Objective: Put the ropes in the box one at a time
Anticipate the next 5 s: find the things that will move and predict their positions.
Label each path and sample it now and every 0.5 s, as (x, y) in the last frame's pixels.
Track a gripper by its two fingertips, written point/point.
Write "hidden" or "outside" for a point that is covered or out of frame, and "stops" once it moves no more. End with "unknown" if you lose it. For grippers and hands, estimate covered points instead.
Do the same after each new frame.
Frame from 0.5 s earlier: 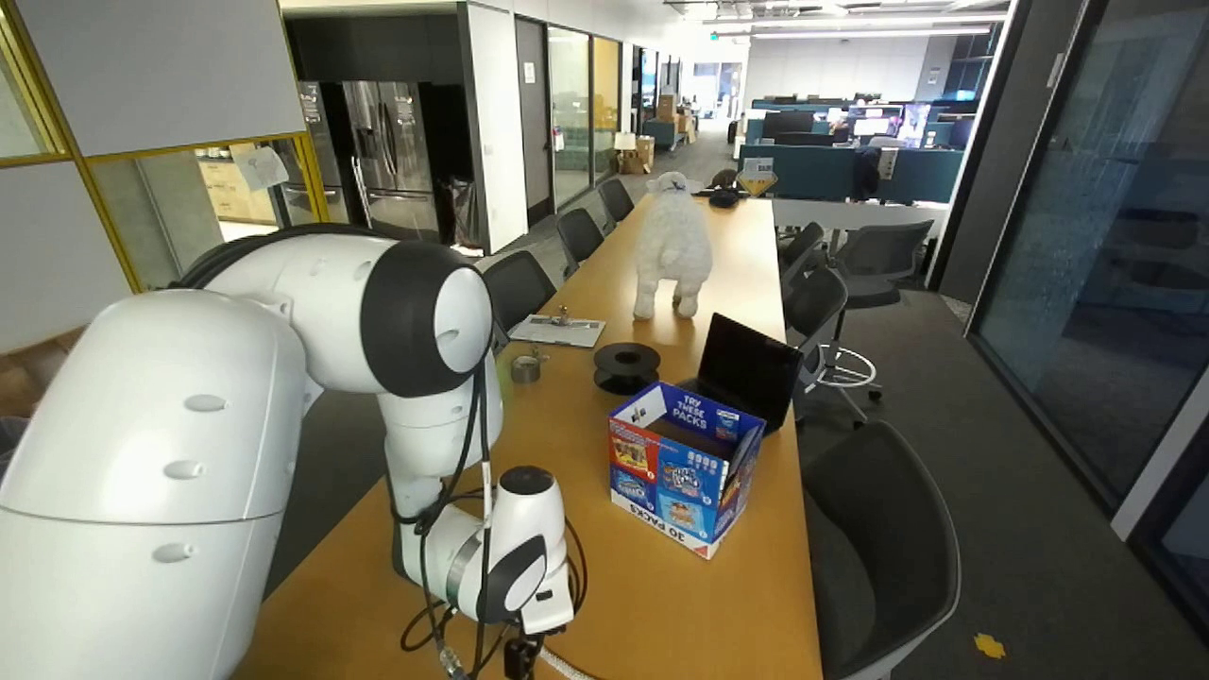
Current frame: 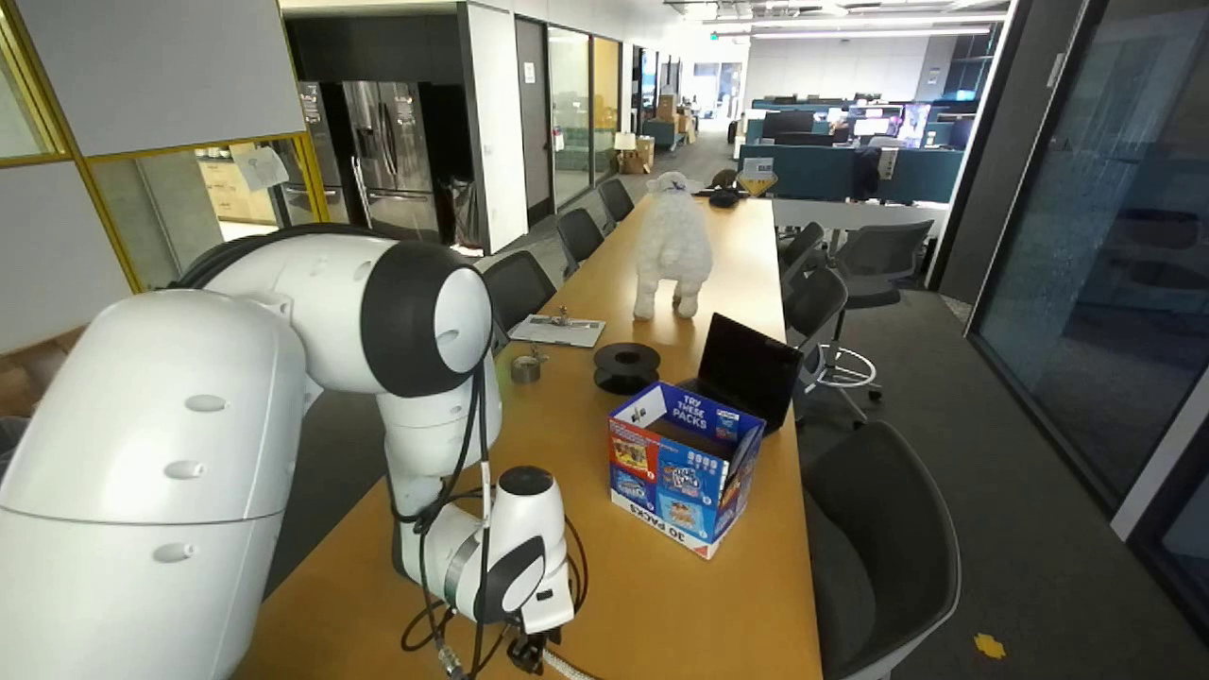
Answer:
white rope: (559, 669) (587, 616) (616, 563) (643, 508) (647, 423) (652, 338) (660, 327) (670, 351) (683, 340) (692, 330) (681, 341)
gripper: (537, 669)/(553, 639) (545, 655)/(548, 649) (583, 583)/(585, 577) (623, 467)/(625, 462) (644, 345)/(646, 341) (638, 250)/(640, 245) (642, 287)/(644, 283) (658, 299)/(661, 294) (674, 285)/(676, 281) (678, 273)/(681, 269) (667, 288)/(670, 284)

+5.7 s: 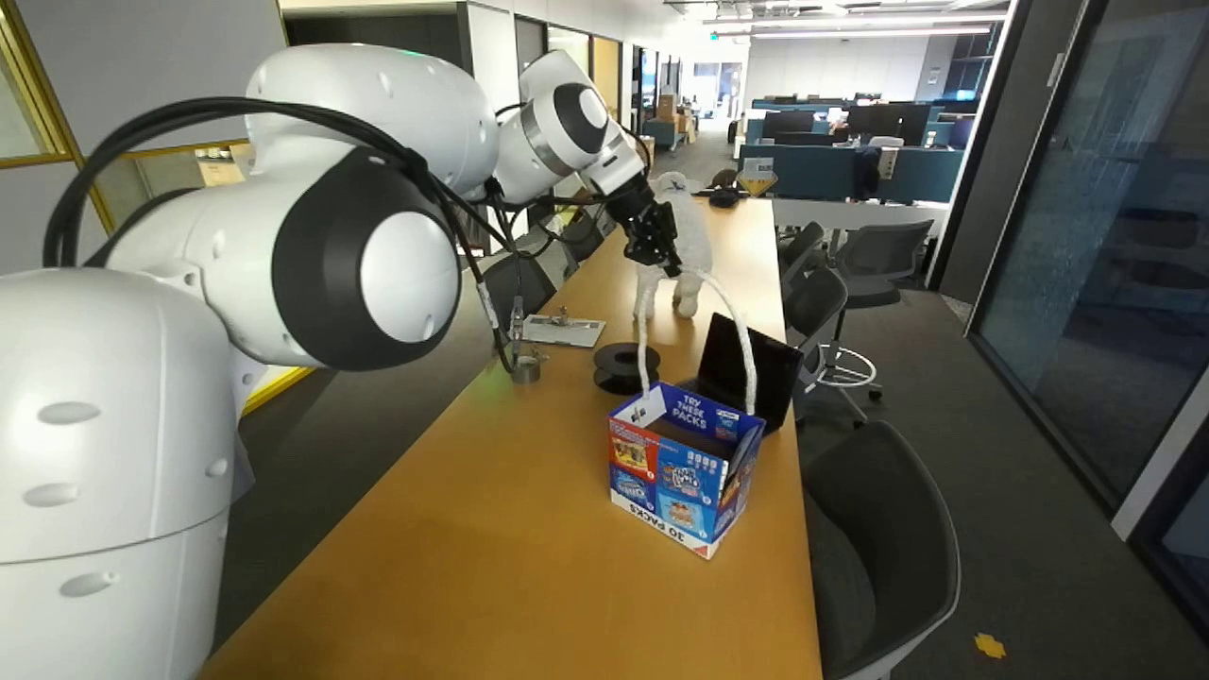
white rope: (695, 329) (690, 349) (680, 375) (669, 425) (673, 441) (681, 449) stops
gripper: (679, 273)/(681, 269) (673, 291)/(675, 288) (661, 317)/(663, 313) (648, 335)/(651, 328) (628, 348)/(636, 327) (578, 352)/(576, 329) (521, 373)/(505, 352) (518, 399)/(477, 379) (528, 390)/(469, 371) (503, 425)/(431, 410) (499, 443)/(425, 428)

